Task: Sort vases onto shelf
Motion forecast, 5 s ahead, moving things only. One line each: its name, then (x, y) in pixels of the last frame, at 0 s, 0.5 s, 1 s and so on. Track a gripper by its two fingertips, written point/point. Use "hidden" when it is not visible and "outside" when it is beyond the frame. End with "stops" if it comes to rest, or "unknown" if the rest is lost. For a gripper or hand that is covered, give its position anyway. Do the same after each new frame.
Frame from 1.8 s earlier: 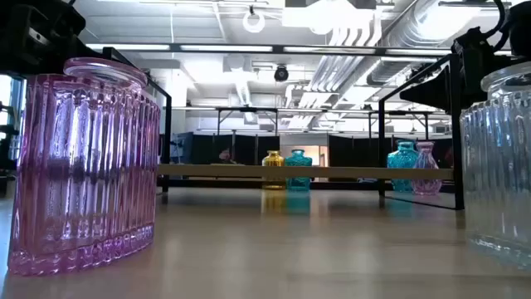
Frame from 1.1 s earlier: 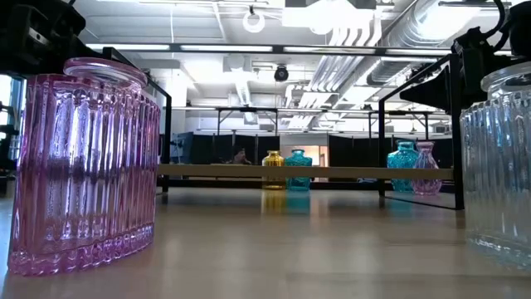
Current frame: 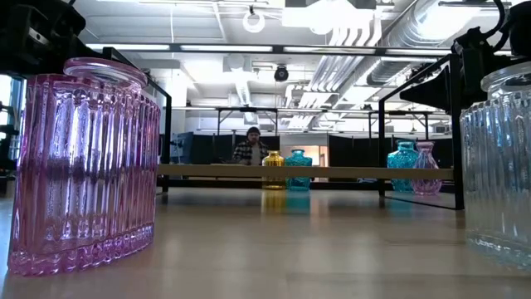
robot's right gripper: (400, 97)/(400, 97) (400, 97)/(400, 97) (400, 97)/(400, 97) (399, 92)/(399, 92) (411, 37)/(411, 37) (412, 45)/(412, 46) (393, 78)/(402, 78) (389, 123)/(408, 123) (391, 142)/(410, 140) (392, 142)/(411, 140) (395, 140)/(414, 138)

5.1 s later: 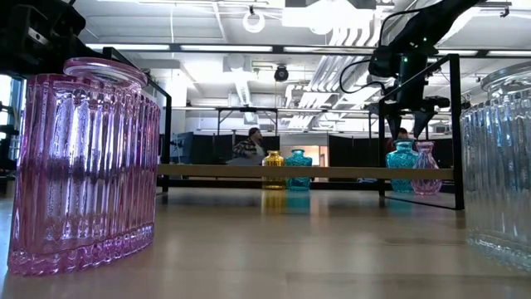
teal floral embossed vase: (404, 167) (404, 167) (404, 167) (404, 167) (405, 167) (405, 167) (405, 167) (404, 167) (402, 164) (401, 147) (377, 105)
robot's right gripper: (395, 140)/(414, 138) (395, 140)/(412, 137) (395, 139)/(411, 135) (391, 134)/(407, 133) (393, 146)/(409, 143) (394, 146)/(409, 143) (399, 148)/(417, 143) (391, 147)/(408, 144) (393, 149)/(404, 148) (396, 140)/(407, 139) (376, 85)/(386, 85)

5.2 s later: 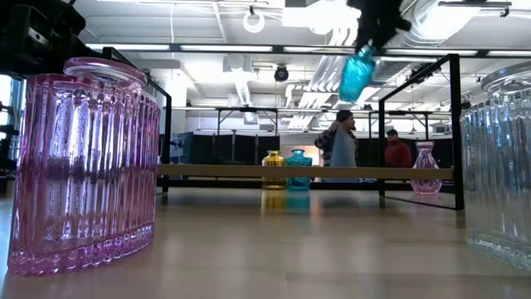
teal floral embossed vase: (358, 76) (329, 50) (334, 95) (341, 114) (346, 117) (345, 117) (341, 116) (342, 125) (346, 130) stops
robot's right gripper: (357, 53)/(366, 56) (332, 21)/(337, 29) (331, 65)/(336, 69) (335, 92)/(340, 92) (339, 91)/(345, 92) (339, 90)/(344, 90) (334, 89)/(341, 90) (335, 100)/(342, 100) (339, 103)/(346, 103) (342, 103)/(351, 103) (342, 103)/(351, 103)

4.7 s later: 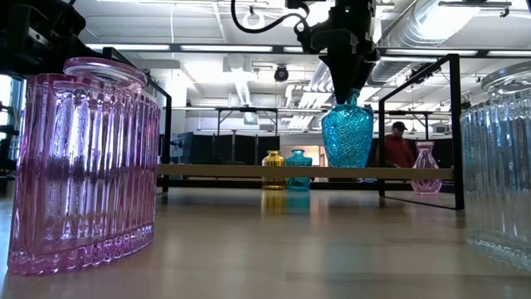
robot's right gripper: (342, 103)/(351, 103) (343, 103)/(352, 103) (343, 103)/(351, 103) (348, 103)/(355, 103) (345, 86)/(352, 89) (339, 58)/(346, 63) (323, 72)/(323, 72) (324, 84)/(324, 84) (332, 104)/(332, 104) stops

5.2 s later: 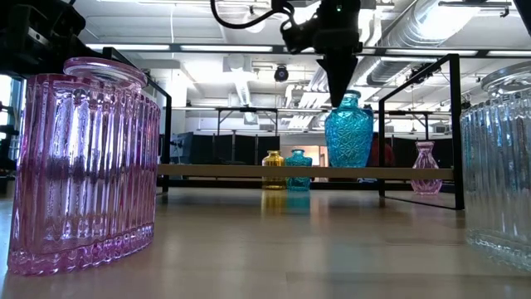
robot's left gripper: (132, 70)/(132, 70) (132, 70)/(132, 70) (132, 70)/(132, 70) (132, 70)/(132, 70) (132, 68)/(132, 68) (133, 66)/(132, 66) (141, 56)/(141, 56) (141, 45)/(141, 45) (155, 71)/(155, 71) (145, 114)/(145, 114) (140, 133)/(142, 134)
robot's right gripper: (337, 106)/(337, 106) (342, 106)/(342, 106) (340, 106)/(340, 106) (318, 82)/(318, 82) (290, 48)/(290, 48) (333, 5)/(333, 5) (341, 32)/(341, 32) (340, 27)/(340, 27) (331, 39)/(331, 39) (327, 46)/(327, 46) (327, 45)/(327, 45)

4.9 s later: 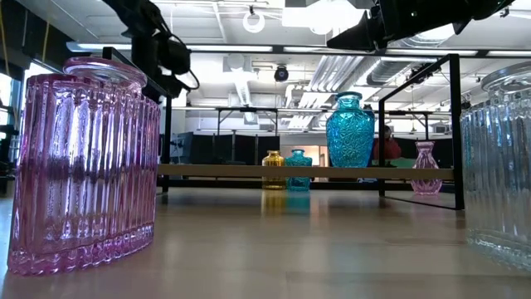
teal cylindrical glass vase: hidden hidden hidden hidden hidden hidden (231, 55) (258, 102) (266, 119) (268, 129) (273, 129)
robot's left gripper: (141, 131)/(144, 132) (139, 140)/(142, 141) (139, 148)/(141, 148) (128, 141)/(128, 141) (131, 97)/(131, 97) (181, 32)/(181, 32) (230, 31)/(230, 30) (257, 77)/(256, 77) (269, 93)/(268, 93) (269, 95)/(267, 93) (276, 94)/(274, 92)

